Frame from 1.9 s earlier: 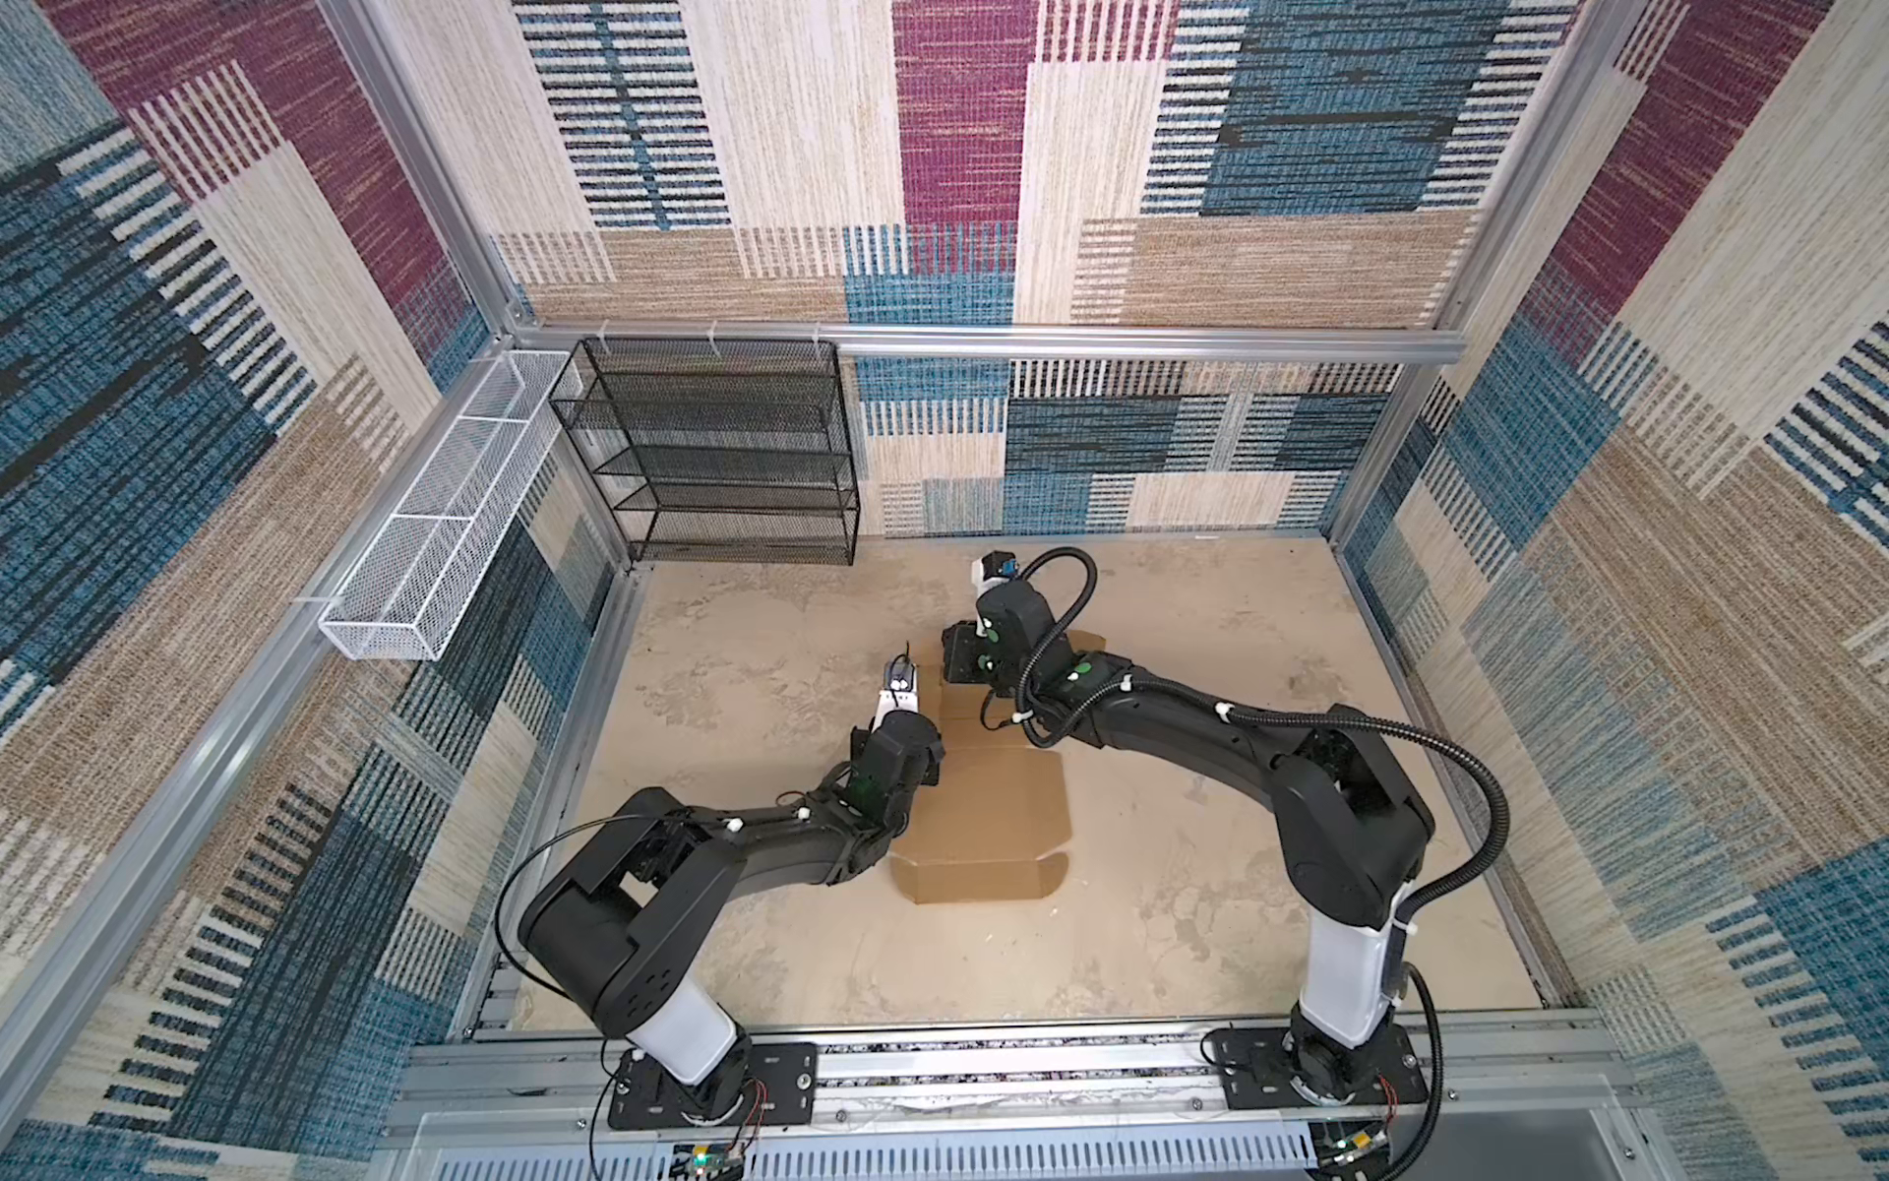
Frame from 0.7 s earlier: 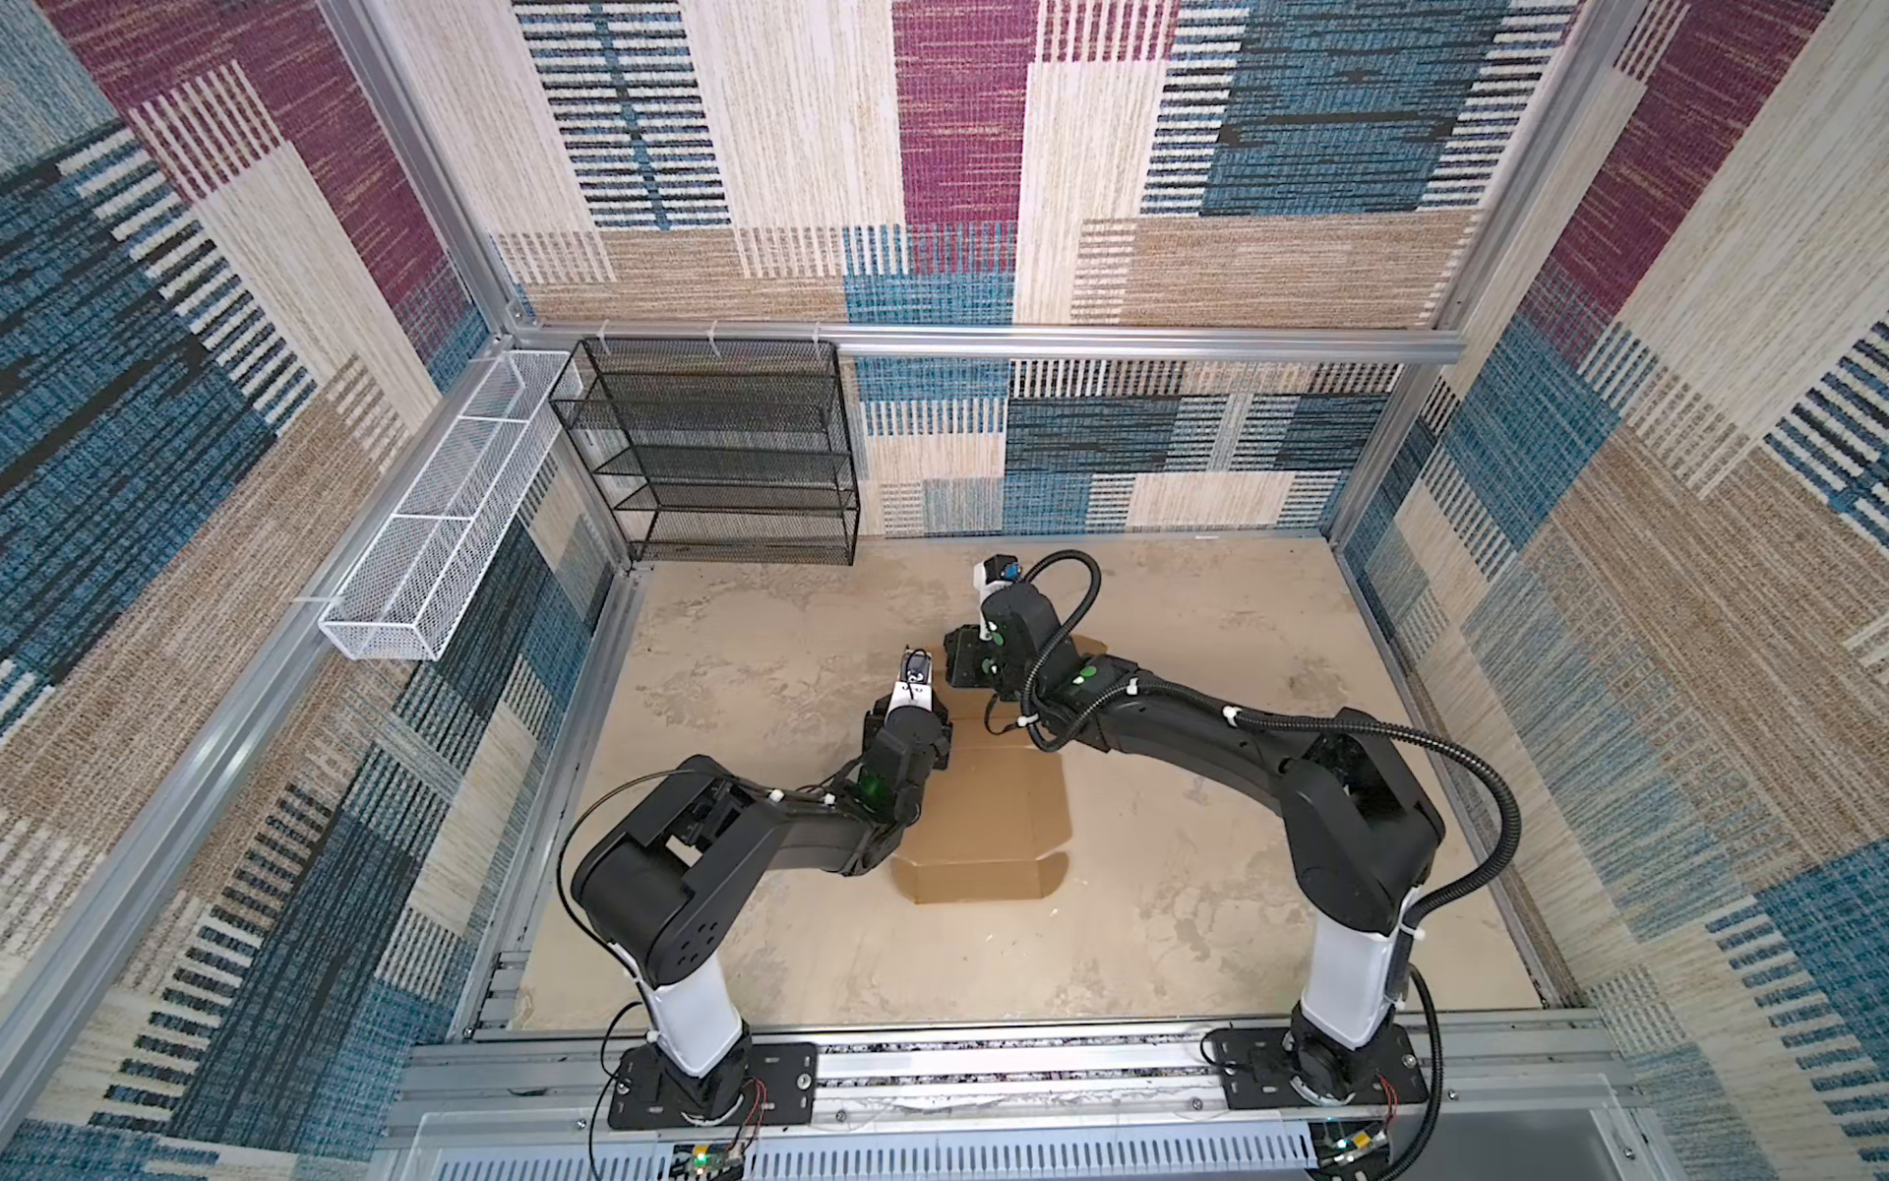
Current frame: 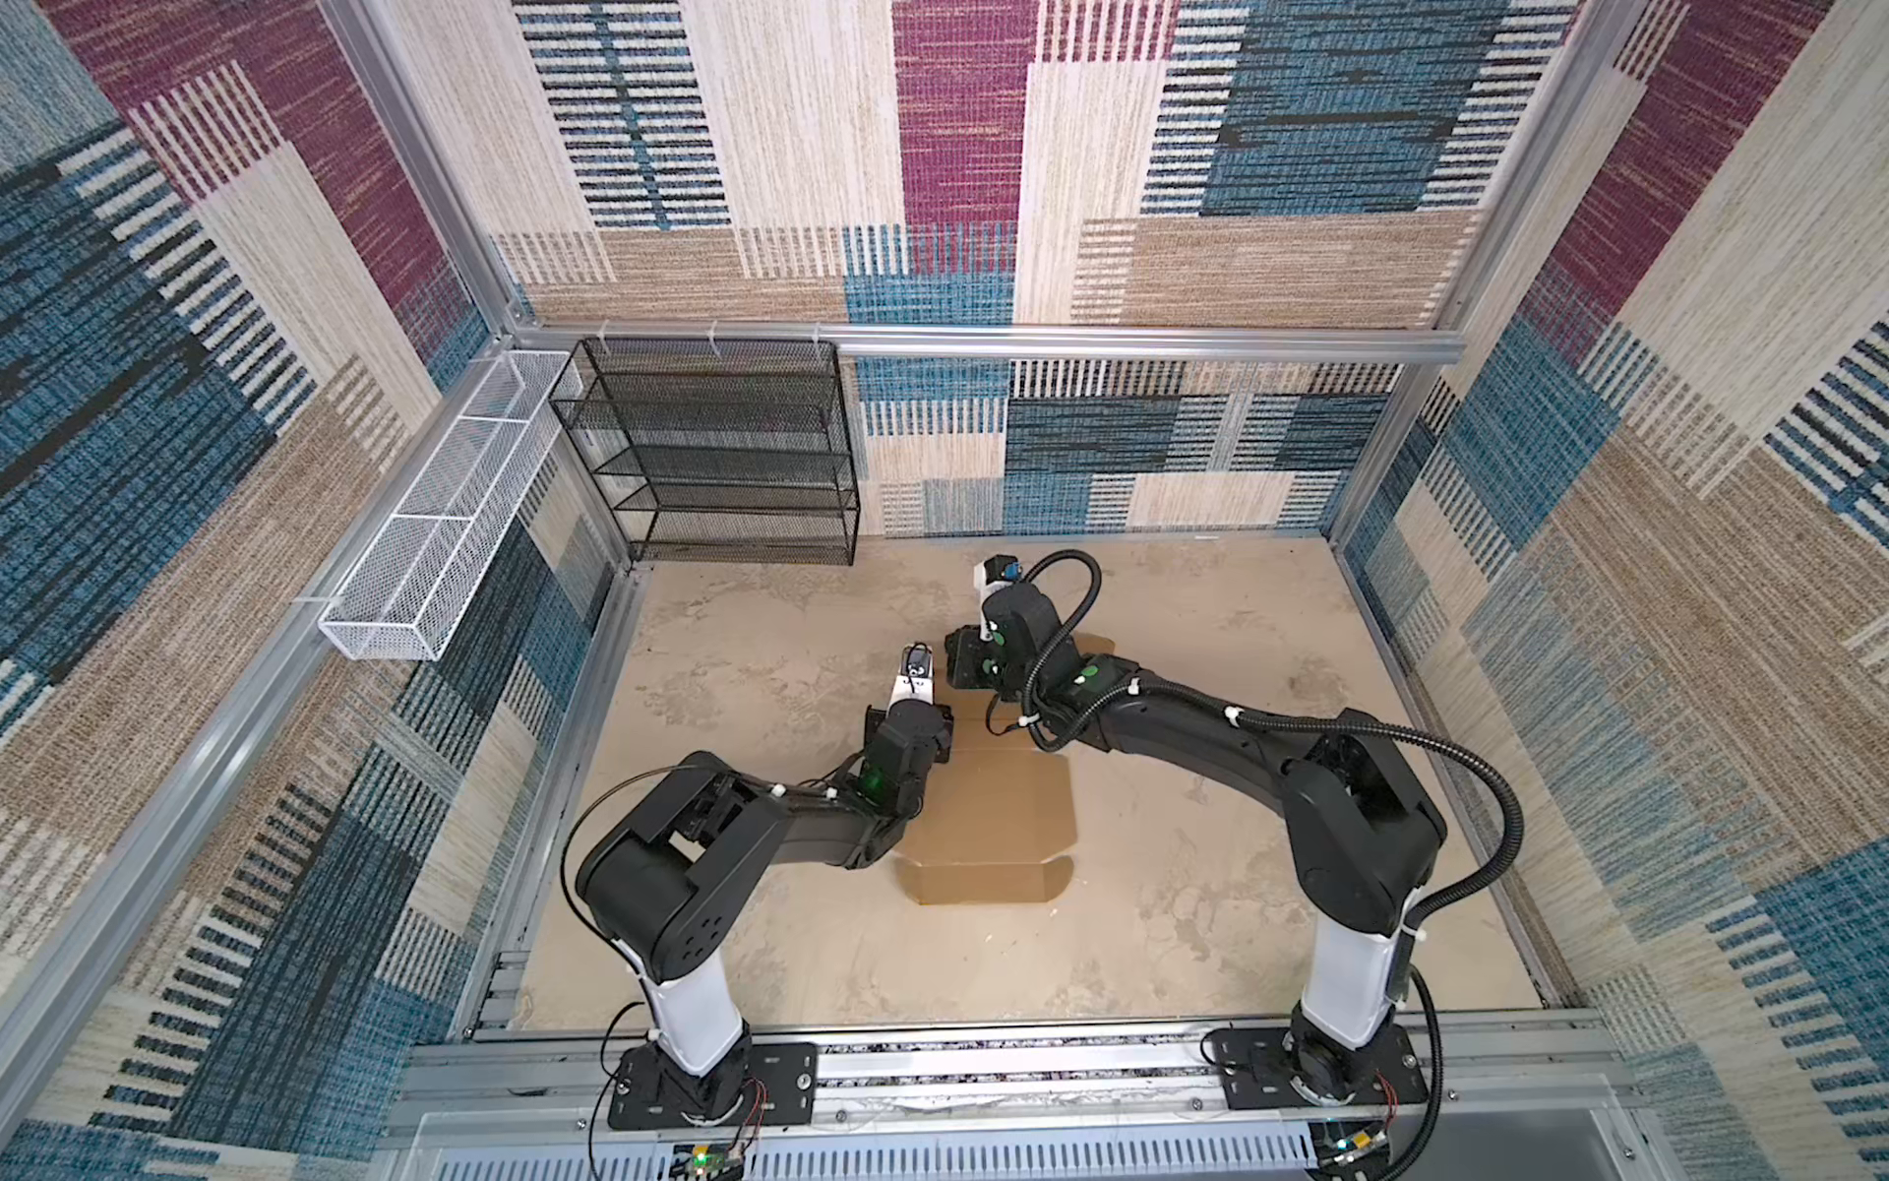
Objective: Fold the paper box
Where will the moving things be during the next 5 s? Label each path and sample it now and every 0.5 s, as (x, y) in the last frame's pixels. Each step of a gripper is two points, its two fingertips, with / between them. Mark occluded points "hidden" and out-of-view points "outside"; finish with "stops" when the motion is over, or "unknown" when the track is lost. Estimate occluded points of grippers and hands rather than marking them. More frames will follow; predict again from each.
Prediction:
brown cardboard box: (992, 765) (980, 785) (975, 800) (972, 803) (971, 803) (970, 804) (968, 807) (968, 809) (968, 808) stops
robot's left gripper: (916, 687)/(920, 687) (905, 702)/(908, 703) (896, 722)/(900, 723) stops
robot's right gripper: (946, 641)/(953, 641) (937, 642)/(958, 643) (919, 656)/(936, 655) (917, 665)/(928, 665) (919, 665)/(929, 664) (921, 635)/(950, 634) (984, 670)/(1036, 669) (968, 702)/(1024, 704) (945, 694)/(992, 695) (974, 714)/(1027, 714) (1030, 730)/(1071, 733)

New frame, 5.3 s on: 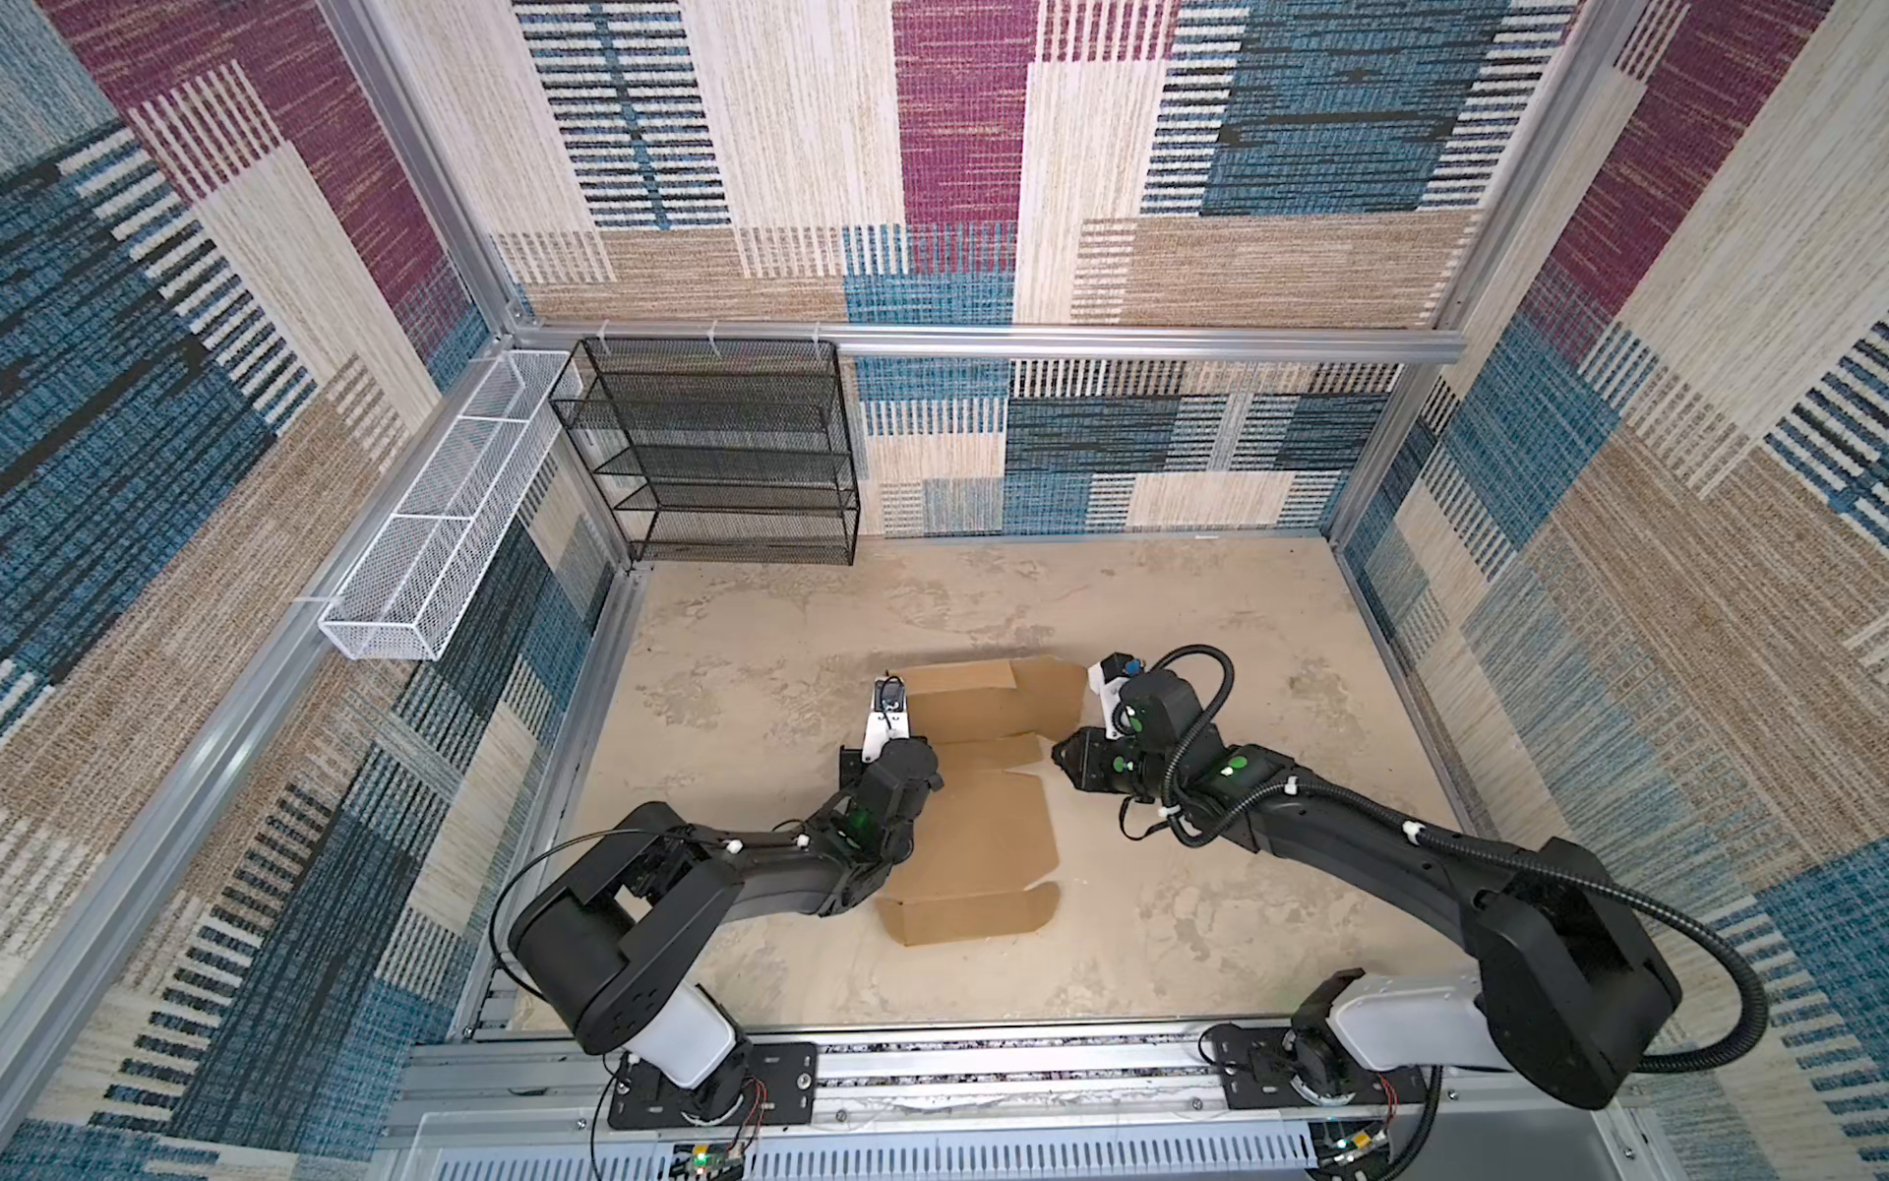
robot's right gripper: (1053, 752)/(1065, 753) (1051, 743)/(1052, 743) (1052, 762)/(1053, 762) (1035, 753)/(1036, 753) (1004, 749)/(1006, 749) (1037, 714)/(1058, 713) (1068, 720)/(1107, 718) (1049, 704)/(1079, 698) (1052, 704)/(1060, 701) (1045, 707)/(1049, 705) (1018, 726)/(1022, 724)

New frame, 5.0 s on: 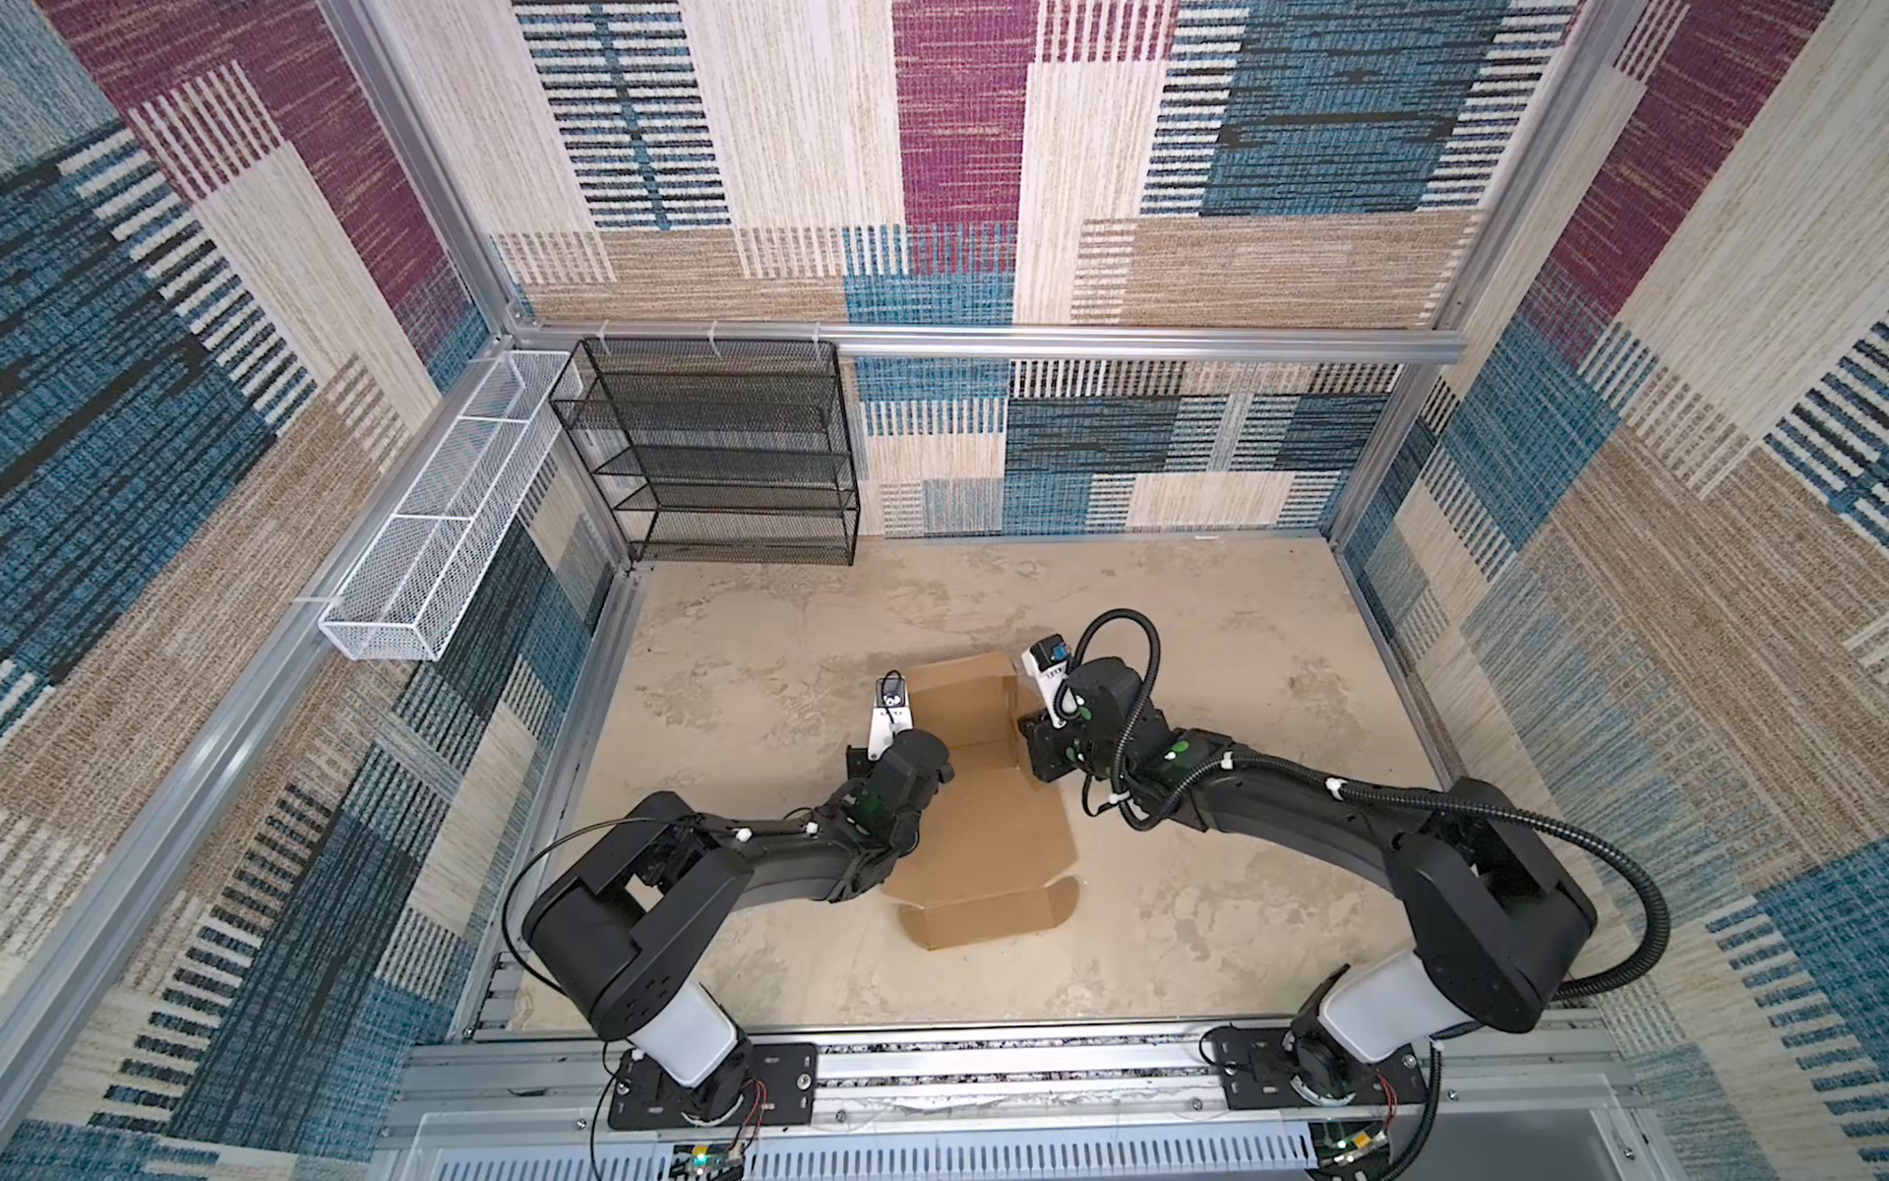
robot's right gripper: (1019, 725)/(1022, 723) (1027, 756)/(1037, 751) (1019, 749)/(1050, 738) (1032, 742)/(1071, 727) (1115, 663)/(1158, 663) (1088, 701)/(1125, 693) (1051, 720)/(1085, 703) (1032, 726)/(1063, 706) (1017, 729)/(1048, 707) (1003, 724)/(1035, 701) (991, 714)/(1021, 696)

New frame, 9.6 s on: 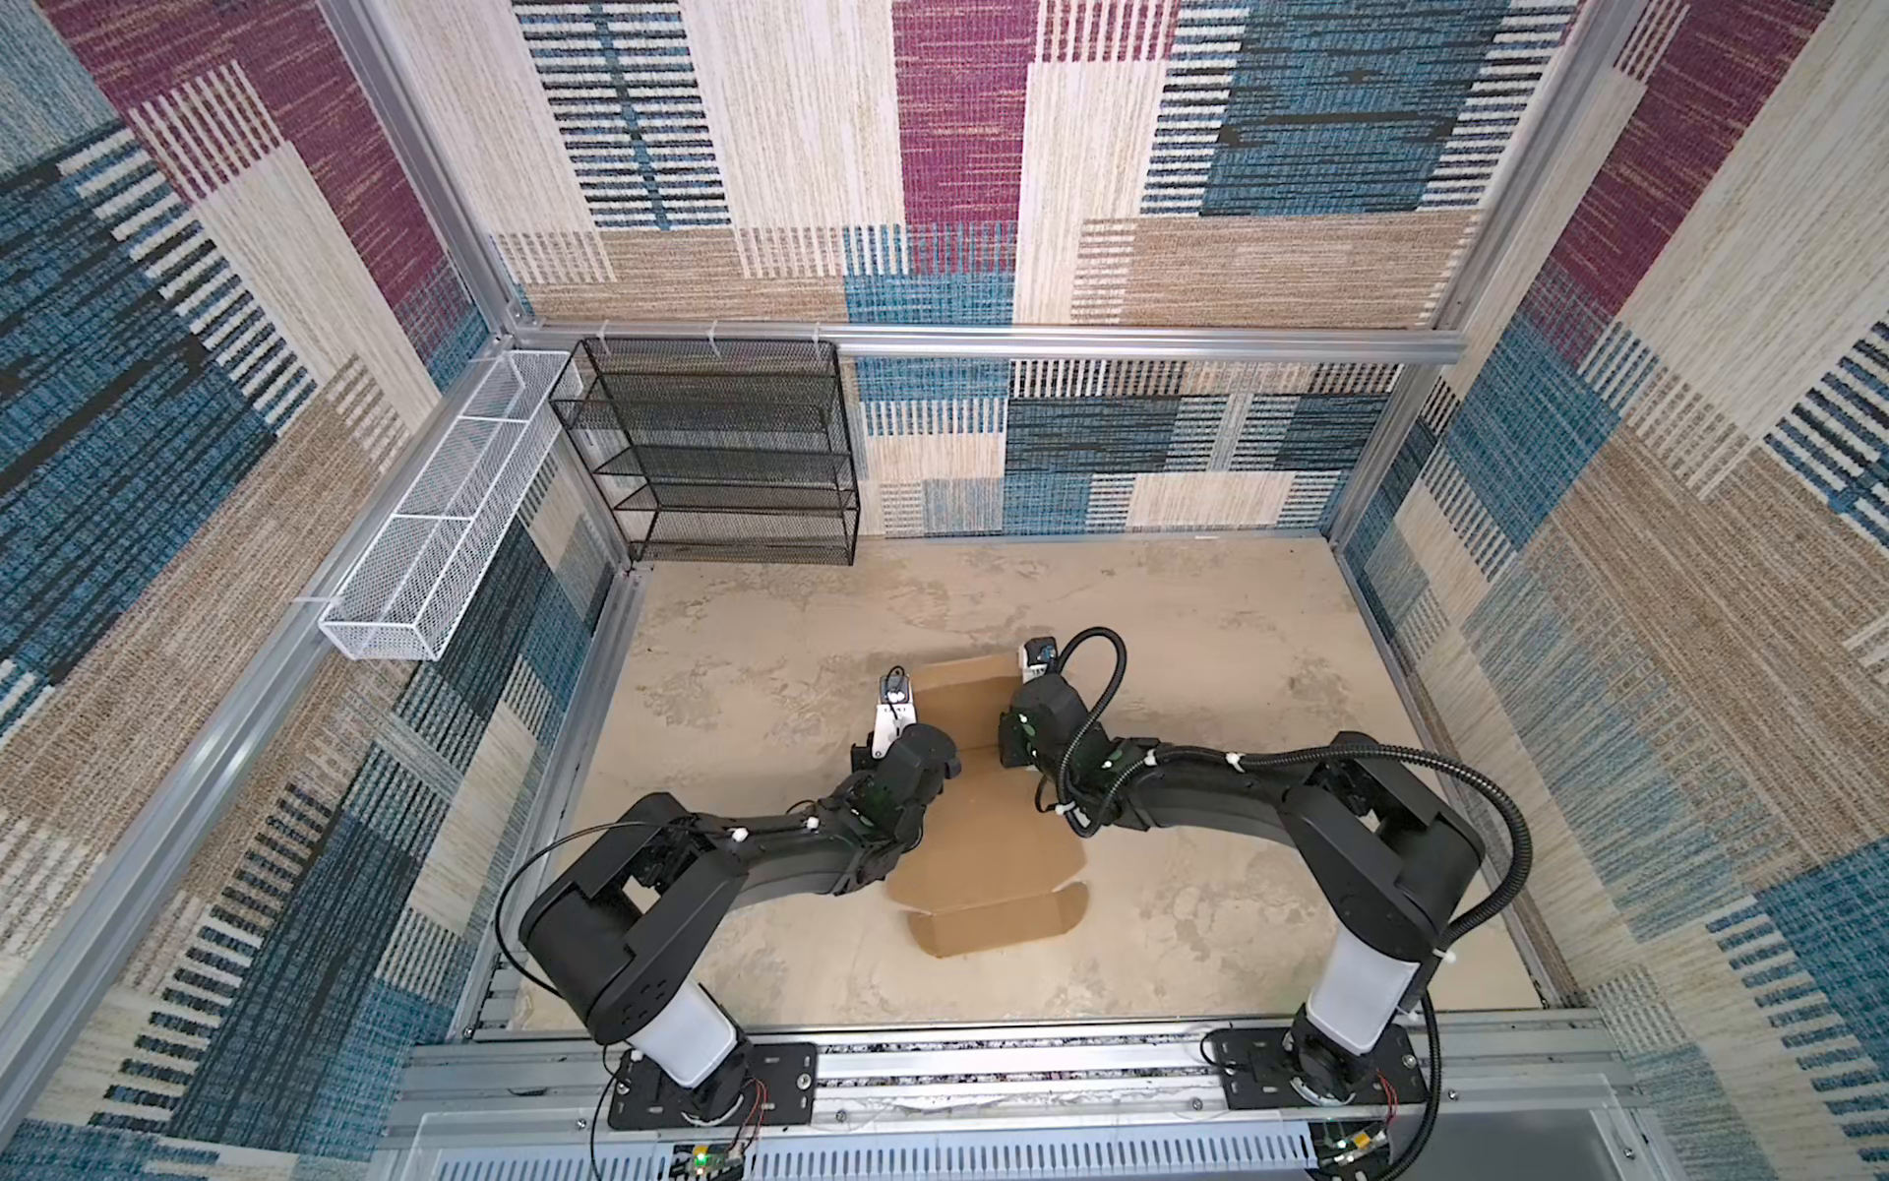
robot's left gripper: (890, 726)/(909, 726) (878, 725)/(925, 724) (865, 721)/(931, 719) (827, 715)/(907, 705) (784, 717)/(869, 709) (772, 726)/(857, 720) (775, 735)/(859, 731) (782, 735)/(867, 733) (799, 711)/(854, 714) (830, 822)/(833, 822) (847, 931)/(850, 931)
robot's right gripper: (1012, 709)/(1020, 708) (1009, 703)/(1015, 703) (1007, 703)/(1012, 703) (992, 692)/(995, 692) (1019, 716)/(1022, 716) (1019, 720)/(1022, 720) (1021, 723)/(1034, 722) (1009, 703)/(1040, 701) (1012, 667)/(1048, 665) (1065, 661)/(1098, 658) (1081, 651)/(1114, 648)

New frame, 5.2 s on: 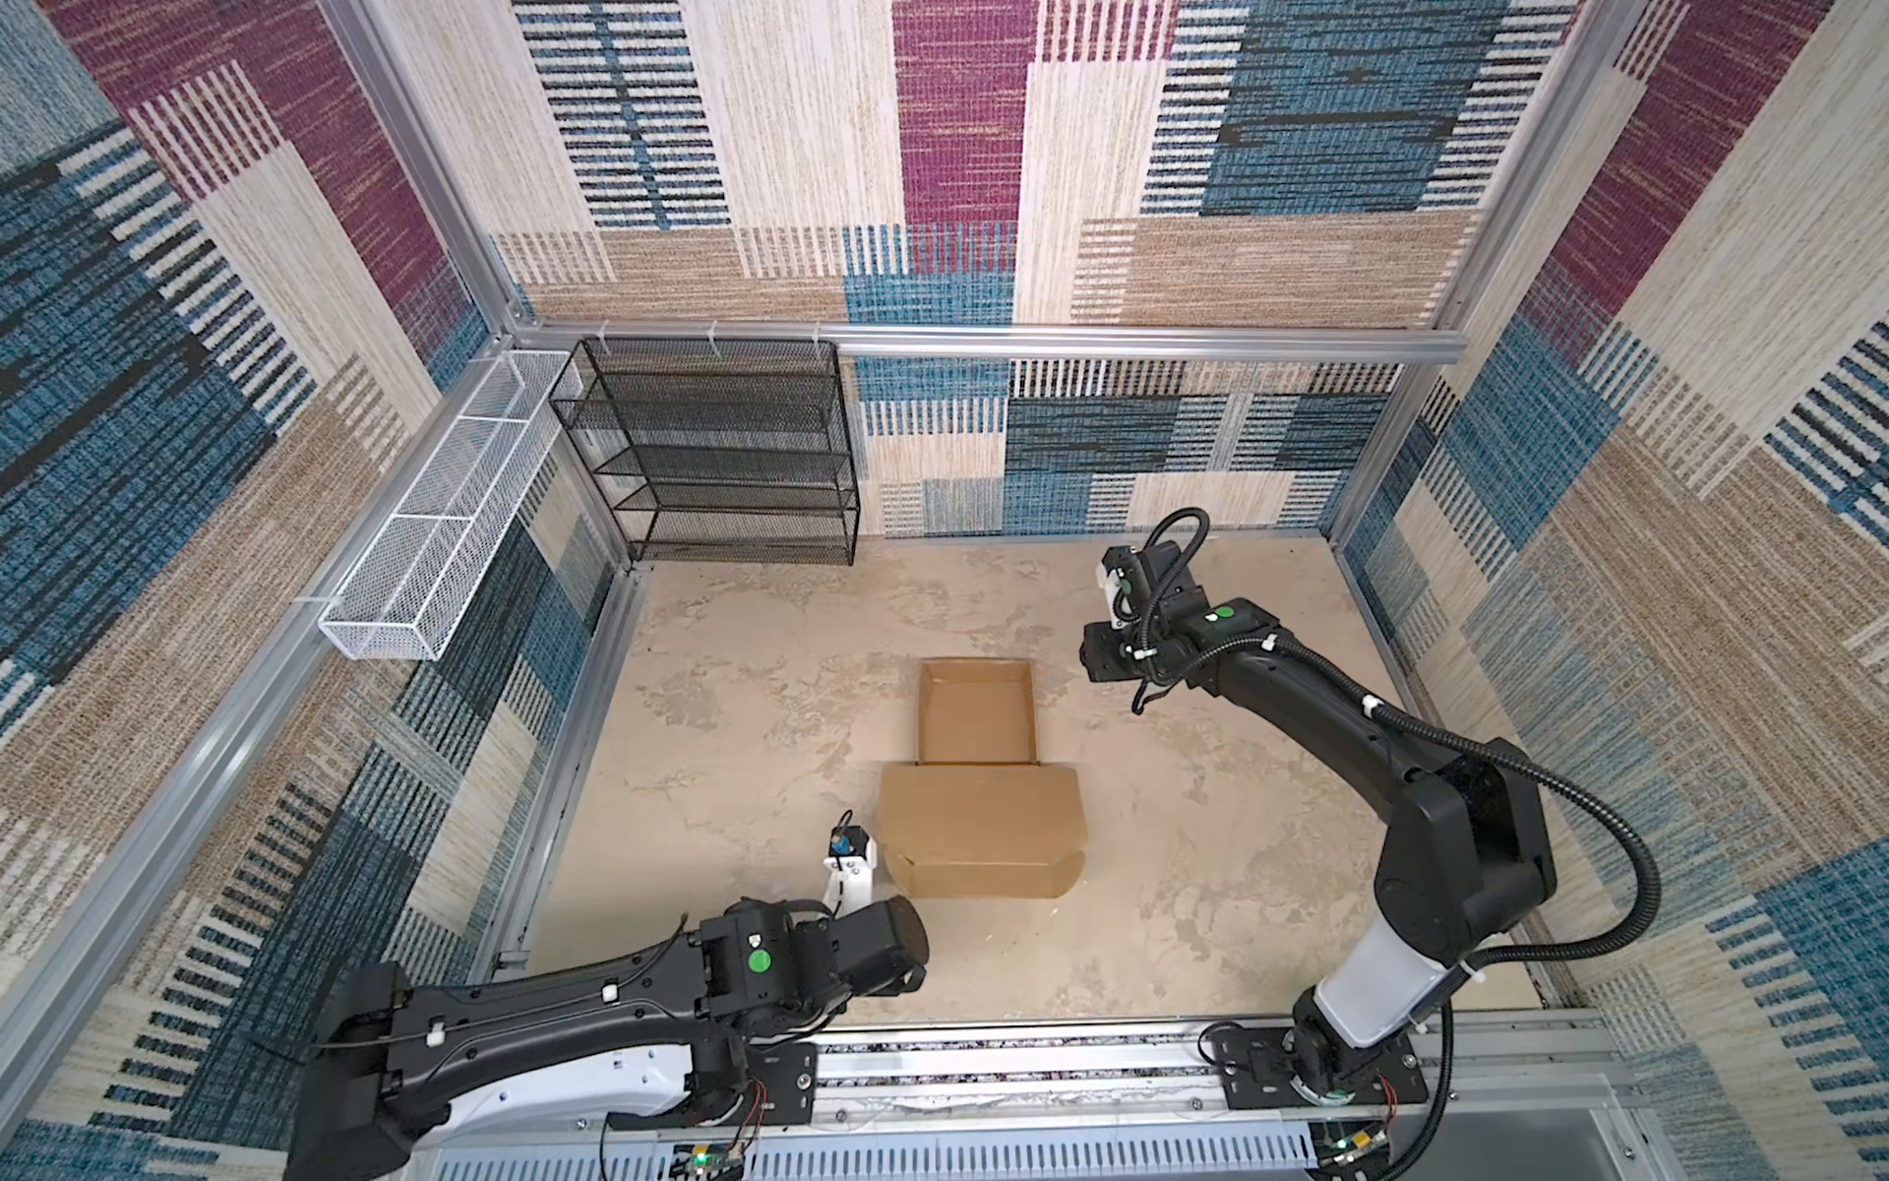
brown cardboard box: (980, 782) (980, 777) (980, 756) (982, 736) (991, 739) (1017, 753) (1027, 757) (1006, 760) (993, 765) (974, 770) (966, 775)
robot's left gripper: (882, 935)/(885, 935) (923, 895)/(926, 895) (928, 850)/(931, 850) (933, 808)/(935, 808) (932, 765)/(934, 765) (950, 733)/(953, 733) (972, 707)/(974, 706) (970, 690)/(972, 690) (976, 679)/(978, 678) (993, 653)/(995, 653) (899, 648)/(932, 641)
robot's right gripper: (1084, 654)/(1115, 651) (1082, 648)/(1113, 645) (1048, 684)/(1071, 677) (1014, 752)/(1033, 742) (1002, 766)/(1018, 756) (994, 776)/(1008, 766) (980, 779)/(994, 770) (986, 781)/(1000, 772) (977, 800)/(991, 792) (953, 807)/(967, 799) (933, 790)/(948, 782)

